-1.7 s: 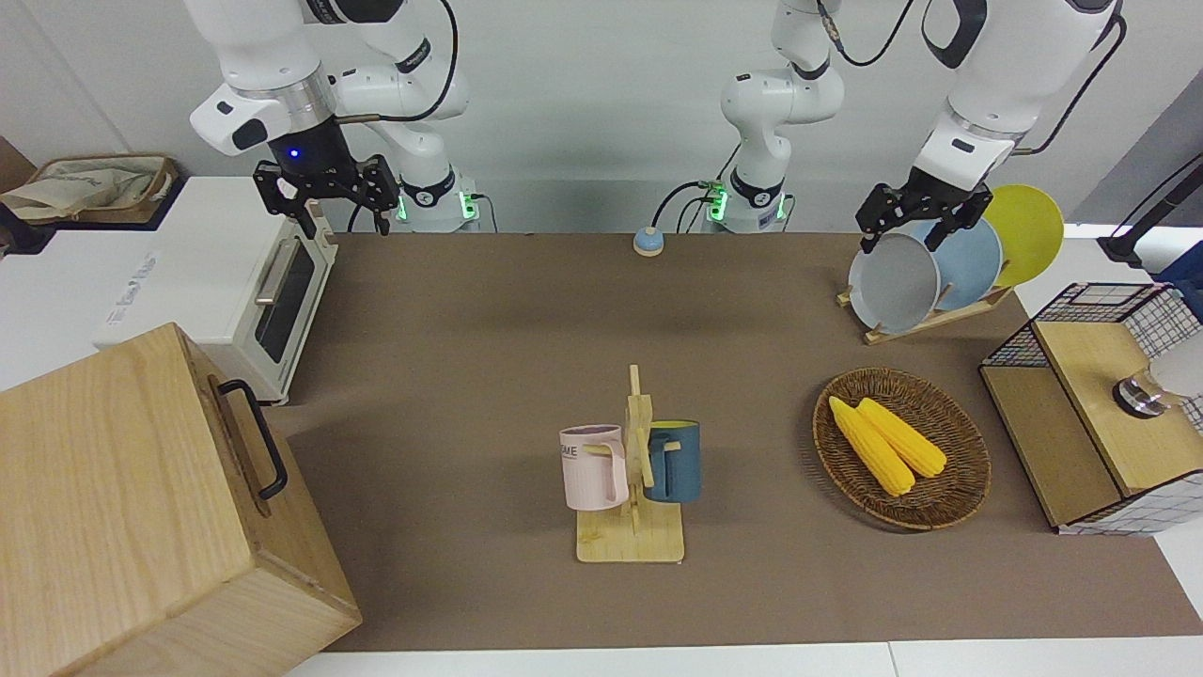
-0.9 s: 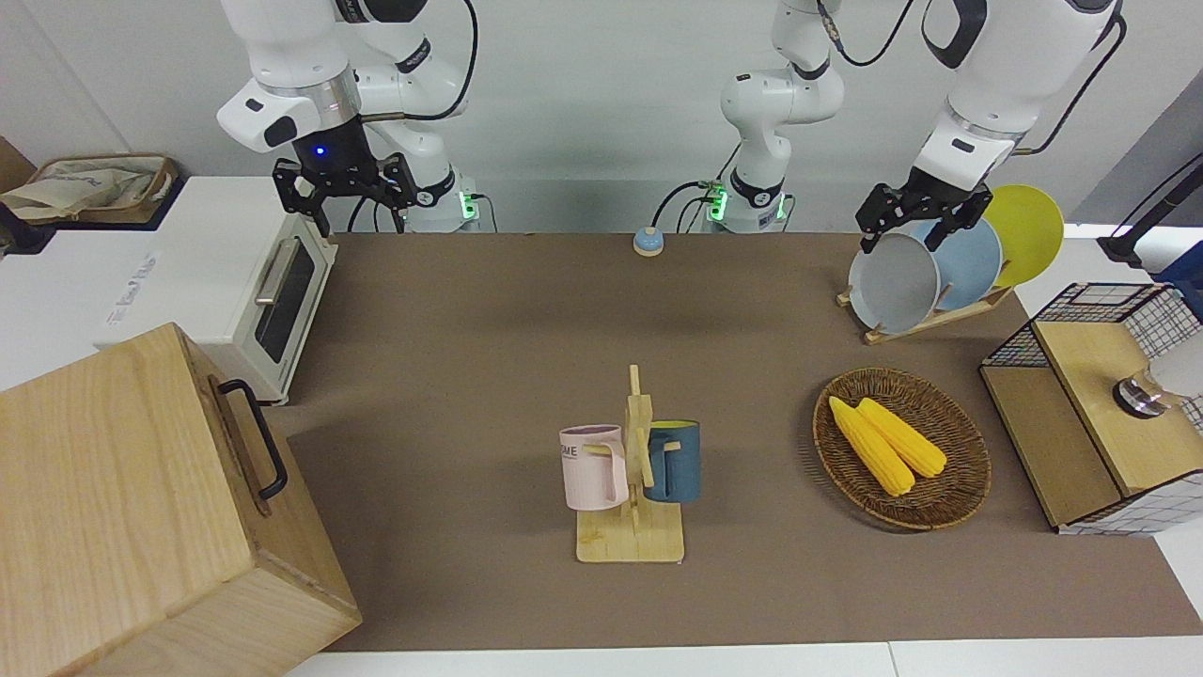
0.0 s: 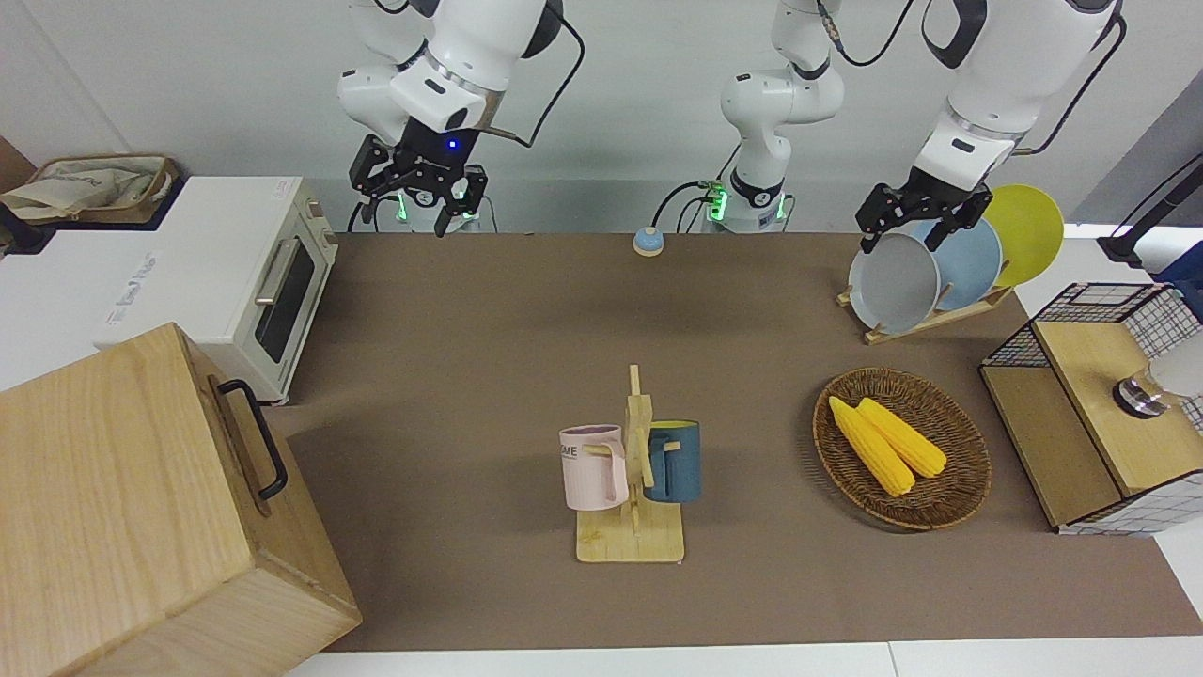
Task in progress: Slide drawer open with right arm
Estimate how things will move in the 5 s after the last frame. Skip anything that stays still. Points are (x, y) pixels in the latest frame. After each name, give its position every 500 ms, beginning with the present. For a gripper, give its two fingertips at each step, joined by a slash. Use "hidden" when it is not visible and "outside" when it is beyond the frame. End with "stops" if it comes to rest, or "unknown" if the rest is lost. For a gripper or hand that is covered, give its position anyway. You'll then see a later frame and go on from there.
robot's right gripper: (368, 220)/(435, 233) (378, 230)/(435, 252) (388, 247)/(434, 277) (410, 282)/(441, 318) (407, 292)/(434, 330) (399, 300)/(423, 340) (387, 303)/(411, 344) (369, 317)/(395, 359) (351, 339)/(378, 379) (331, 359)/(357, 396) (298, 388)/(324, 422)

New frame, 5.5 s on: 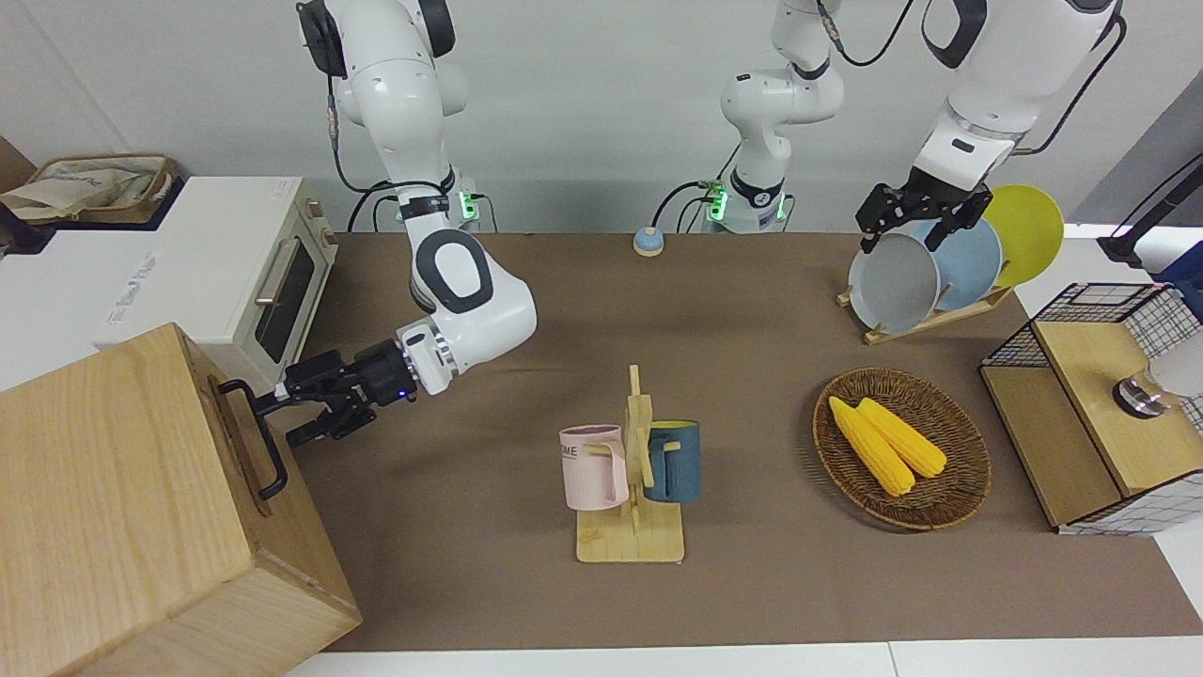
wooden drawer with black handle: (147, 508) (147, 508) (147, 508) (147, 507) (165, 499) (208, 479) (254, 455) (287, 439) (317, 423) (333, 413) (340, 409)
small green packet: hidden hidden hidden hidden hidden (234, 441) (283, 418) (318, 400) (351, 382) (369, 372) (376, 368)
robot's right gripper: (258, 411)/(287, 441) (245, 416)/(274, 445) (242, 429)/(255, 441) (243, 432)/(249, 438) (261, 423)/(266, 430) (307, 400)/(312, 406) (365, 372)/(369, 378) (398, 355)/(401, 362) (429, 337)/(432, 344) (450, 322)/(453, 329) (453, 320)/(456, 326)

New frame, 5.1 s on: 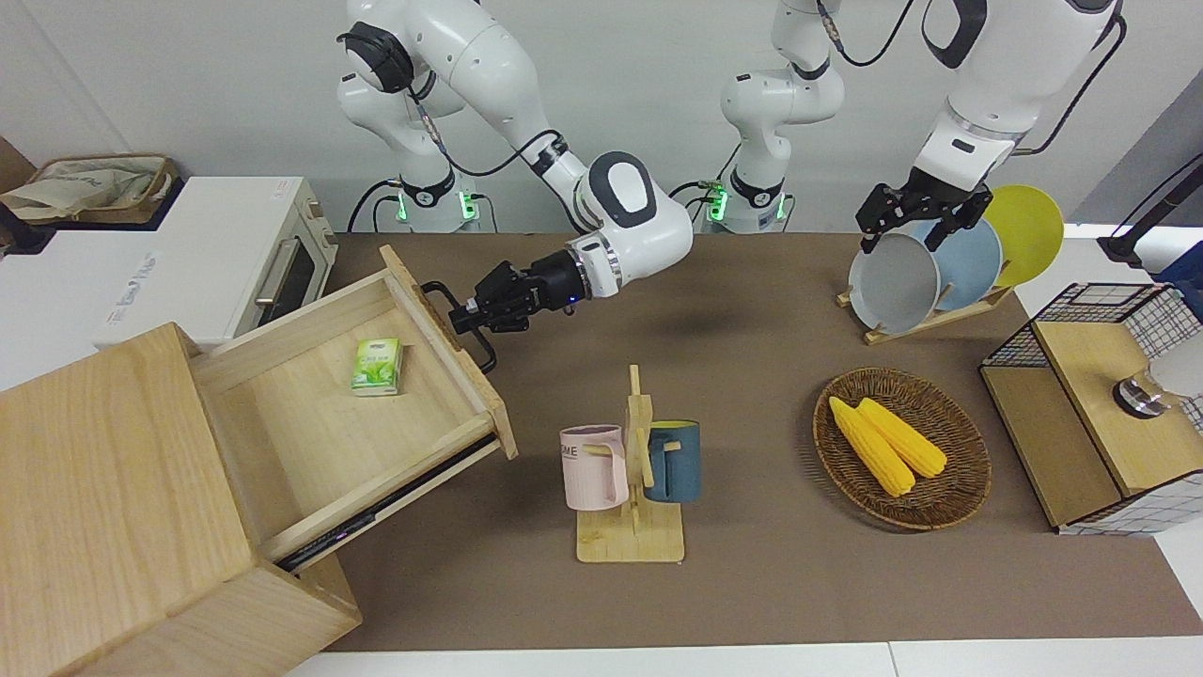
robot's right gripper: (454, 320)/(456, 326) (466, 275)/(475, 306) (464, 266)/(475, 307) (476, 263)/(487, 303) (488, 262)/(516, 295) (459, 255)/(516, 270) (396, 239)/(466, 233) (378, 219)/(444, 211) (354, 226)/(420, 217) (334, 229)/(400, 221) (334, 226)/(401, 218)

